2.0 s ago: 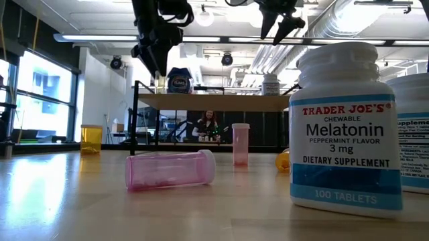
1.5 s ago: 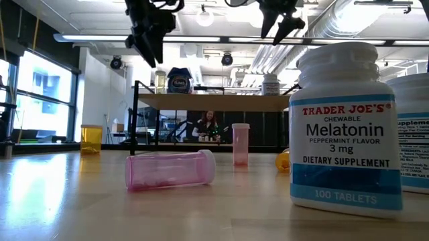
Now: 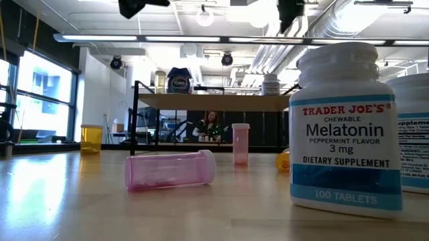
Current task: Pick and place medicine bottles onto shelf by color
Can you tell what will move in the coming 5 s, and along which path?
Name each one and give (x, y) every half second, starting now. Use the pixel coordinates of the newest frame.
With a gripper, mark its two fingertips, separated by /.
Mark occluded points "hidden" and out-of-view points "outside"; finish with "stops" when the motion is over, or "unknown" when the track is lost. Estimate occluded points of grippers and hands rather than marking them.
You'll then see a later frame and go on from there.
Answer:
white melatonin bottle with blue label: (346, 131) (346, 131) (346, 131) (346, 131) (346, 131) (346, 131) (348, 127) (273, 65) (230, 31) (229, 31) (238, 43)
robot's left gripper: (169, 4)/outside outside (159, 6)/outside (149, 17)/outside (147, 19)/(146, 0) (147, 19)/(146, 0) (147, 19)/(146, 0) (145, 27)/(146, 10) (147, 39)/(149, 26) (148, 44)/(152, 32) (148, 44)/(152, 32)
robot's right gripper: (283, 23)/(285, 35) (312, 0)/(319, 23) outside outside/(290, 9) outside/(310, 38) (327, 72)/(320, 106) (328, 100)/(326, 116) (263, 35)/(269, 60) (217, 6)/(223, 24) (228, 20)/(232, 29) (238, 41)/(240, 45)

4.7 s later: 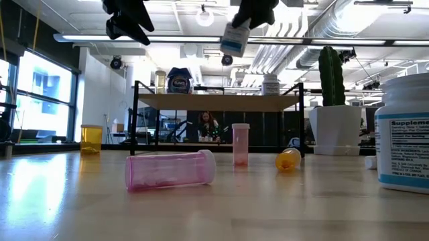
white melatonin bottle with blue label: (236, 36) (239, 48) (237, 52) (239, 69) (248, 83) stops
robot's left gripper: (149, 44)/(152, 32) (148, 44)/(152, 32) (148, 45)/(153, 33) (148, 45)/(153, 34) (148, 45)/(153, 33) (148, 44)/(153, 32) (144, 47)/(150, 34) (123, 60)/(132, 46) (85, 68)/(102, 64) (74, 96)/(96, 97) (76, 121)/(100, 122)
robot's right gripper: (234, 29)/(238, 35) (237, 44)/(240, 45) (235, 48)/(238, 50) (238, 64)/(239, 67) (247, 79)/(248, 82) (249, 80)/(250, 83) (244, 77)/(245, 81) (240, 66)/(243, 70) (236, 44)/(239, 48) (238, 46)/(242, 50) (238, 46)/(242, 50)

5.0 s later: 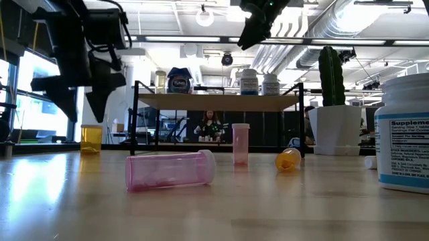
amber pill bottle: (91, 139) (91, 139) (91, 139) (89, 139) (96, 103) (117, 61) (141, 32) (160, 48) (168, 71) (164, 82) (163, 85)
robot's left gripper: (76, 121)/(100, 122) (81, 130)/(104, 132) (81, 136)/(98, 138) (81, 136)/(96, 138) (88, 104)/(102, 105) (113, 59)/(126, 57) (136, 31)/(146, 27) (166, 39)/(176, 36) (163, 75)/(171, 74) (161, 87)/(169, 85) (160, 90)/(168, 89)

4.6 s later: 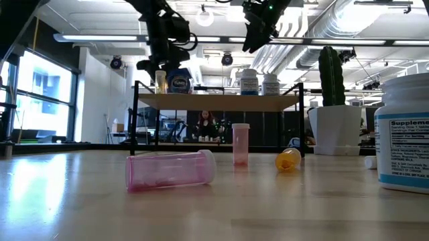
robot's left gripper: (161, 89)/(169, 88) (160, 90)/(168, 89) (159, 90)/(170, 88) (161, 75)/(172, 73) (153, 60)/(162, 58) (145, 61)/(155, 55) (144, 58)/(153, 47) (143, 52)/(147, 35) (136, 42)/(138, 21) (130, 20)/outside outside
robot's right gripper: (244, 52)/(250, 54) (244, 52)/(250, 54) (244, 52)/(250, 54) (245, 50)/(251, 52) (249, 35)/(254, 43) (262, 31)/(266, 43) (289, 29)/(297, 44) (320, 9)/(330, 31) outside/(370, 5) outside outside

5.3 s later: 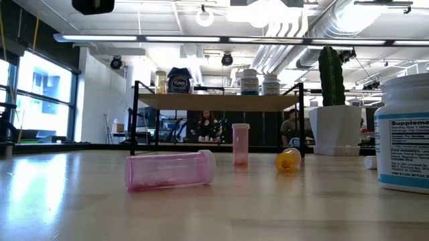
white supplement bottle with blue stripes: (414, 133) (414, 133) (414, 133) (414, 133) (413, 133) (411, 133) (408, 131) (359, 104) (264, 46) (221, 27) (188, 22)
robot's left gripper: outside outside outside outside outside outside outside outside (166, 3)/outside (174, 18)/(178, 7) (181, 21)/(188, 18)
robot's right gripper: outside outside outside outside/(385, 61) outside/(371, 70) outside/(377, 101) (427, 98)/(380, 109) (343, 68)/(330, 84) (258, 23)/(268, 39) (220, 2)/(231, 17) (192, 3)/(203, 18)

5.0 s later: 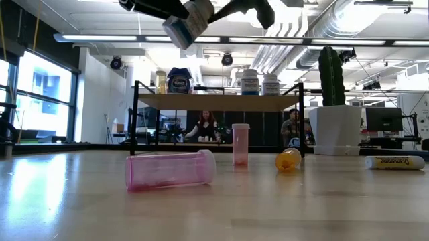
white supplement bottle with blue stripes: (188, 22) (187, 10) (186, 9) (185, 10) (182, 6) (183, 4) (194, 4) (203, 4) stops
robot's left gripper: (181, 21)/(188, 18) (182, 25)/(189, 24) (183, 25)/(188, 25) (182, 28)/(186, 28) (181, 25)/(185, 24) (182, 17)/(186, 11) (199, 24)/(204, 14) (207, 18)/(212, 9) (208, 16)/(213, 8) stops
robot's right gripper: (192, 3)/(203, 18) outside/(201, 5) outside/(202, 8) outside/(199, 12) outside/(206, 8) outside outside outside outside outside outside

